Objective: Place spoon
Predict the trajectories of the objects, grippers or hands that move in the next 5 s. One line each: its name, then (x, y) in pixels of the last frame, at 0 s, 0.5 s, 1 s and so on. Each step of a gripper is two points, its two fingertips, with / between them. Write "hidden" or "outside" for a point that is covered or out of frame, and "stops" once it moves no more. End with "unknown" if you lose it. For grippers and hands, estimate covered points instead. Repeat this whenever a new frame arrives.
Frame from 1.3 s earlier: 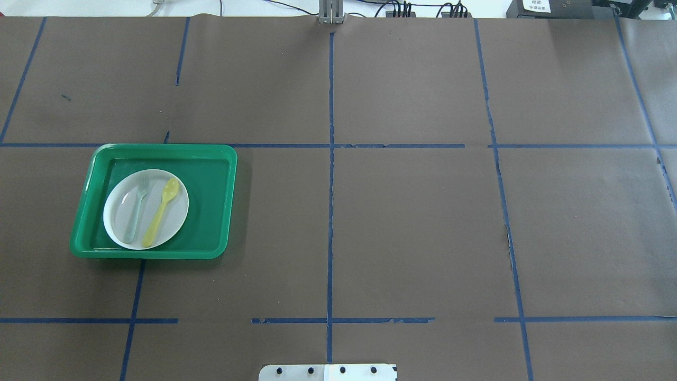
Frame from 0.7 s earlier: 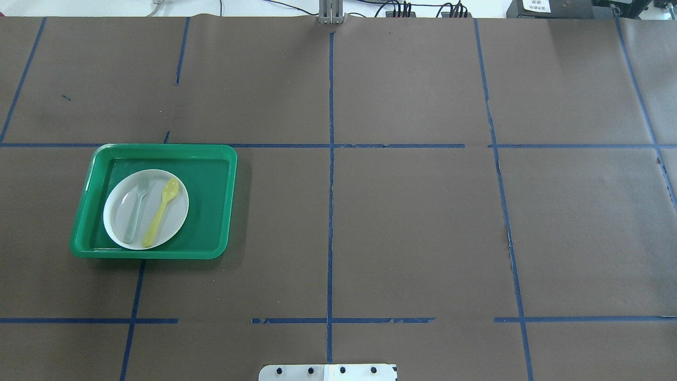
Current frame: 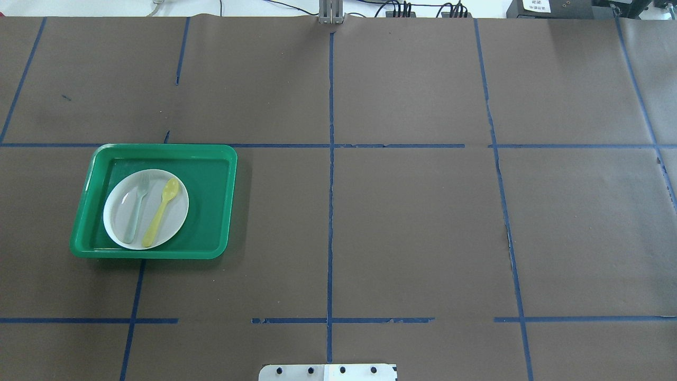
yellow plastic spoon: (162, 211) (162, 211) (162, 211) (162, 211) (162, 211) (162, 211) (162, 211) (162, 211) (160, 212) (160, 213) (176, 208)
robot's left gripper: outside outside/(21, 128) (104, 151)/(140, 155) (140, 183)/(169, 188) (150, 196)/(172, 202) (150, 199)/(172, 206) (153, 205)/(172, 211) (155, 209)/(171, 214) (158, 214)/(165, 216) (154, 214)/(160, 216) (178, 210)/(184, 210)

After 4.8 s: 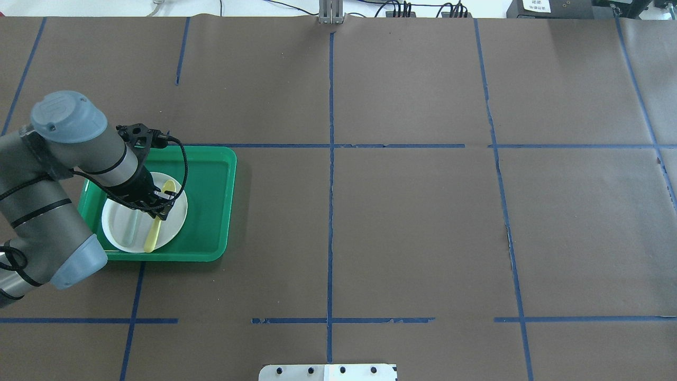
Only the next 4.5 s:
yellow plastic spoon: (160, 214) (195, 202) (203, 202) stops
robot's left gripper: (162, 215)/(168, 216) (193, 204)/(200, 204) (203, 205)/(209, 204) (194, 198)/(214, 197) (143, 125)/(166, 119) (12, 106)/(34, 106) outside outside outside outside

